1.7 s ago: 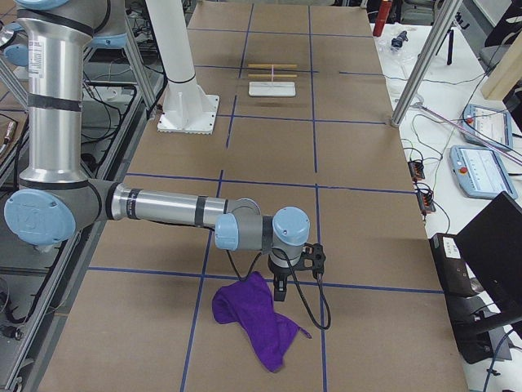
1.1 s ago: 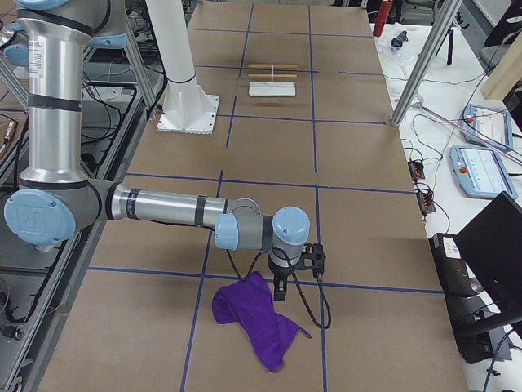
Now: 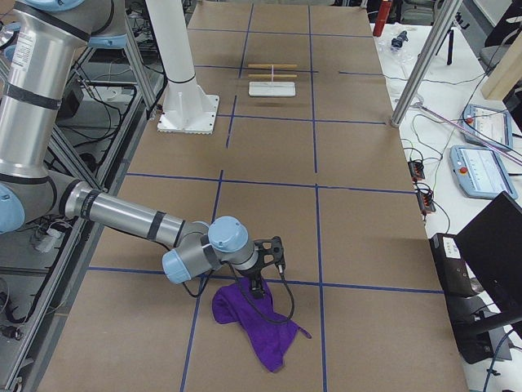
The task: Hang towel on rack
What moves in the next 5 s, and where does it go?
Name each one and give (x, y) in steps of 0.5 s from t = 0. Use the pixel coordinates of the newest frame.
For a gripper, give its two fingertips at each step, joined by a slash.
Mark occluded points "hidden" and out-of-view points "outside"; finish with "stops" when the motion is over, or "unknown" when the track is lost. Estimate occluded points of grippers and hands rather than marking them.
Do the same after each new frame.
purple towel: (259, 318) (259, 318) (259, 318) (259, 318) (266, 304) (274, 287) (291, 232) (309, 170) (311, 129) (299, 103) (293, 95)
robot's left gripper: outside outside outside outside outside outside outside outside (310, 11)/(305, 14) (304, 43)/(307, 41) (300, 65)/(305, 63)
robot's right gripper: (258, 264)/(261, 291) (241, 279)/(236, 302) (234, 290)/(230, 306) (232, 295)/(231, 303) (242, 290)/(242, 290) (272, 255)/(272, 255) (306, 192)/(306, 192) (318, 140)/(319, 140) (305, 98)/(306, 98) (296, 78)/(296, 79) (291, 70)/(291, 71)

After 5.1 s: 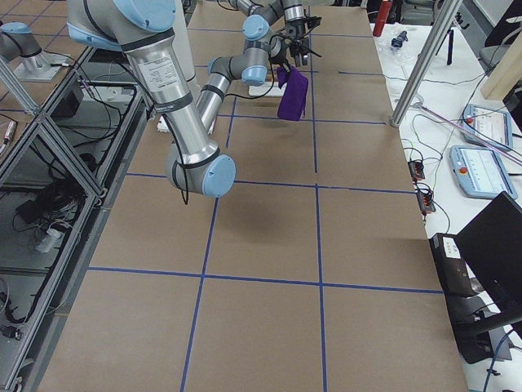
purple towel: (292, 93) (289, 92) (286, 91) (284, 90) (287, 90) (285, 87) (280, 77) (275, 69) (276, 74) stops
robot's left gripper: (298, 67)/(305, 66) (294, 73)/(301, 72) (290, 76)/(295, 76) (291, 76)/(293, 76) (292, 76)/(292, 76) (291, 70)/(291, 70) (287, 61)/(287, 61) (279, 57)/(279, 57) (277, 56)/(277, 57) (279, 55)/(277, 57) (291, 33)/(285, 39)
robot's right gripper: (289, 68)/(289, 69) (286, 65)/(287, 65) (286, 63)/(286, 63) (286, 62)/(286, 63) (284, 64)/(285, 65) (280, 76)/(287, 87) (287, 100)/(296, 117) (291, 138)/(303, 153) (291, 160)/(303, 176) (288, 172)/(298, 189) (283, 205)/(289, 225)

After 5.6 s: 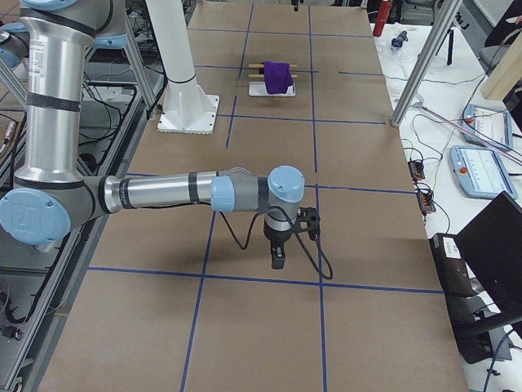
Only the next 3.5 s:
robot's left gripper: outside/(295, 8) outside outside outside stops
robot's right gripper: (269, 245)/(270, 272) (260, 256)/(259, 285) (261, 256)/(260, 284) (262, 255)/(261, 283) stops

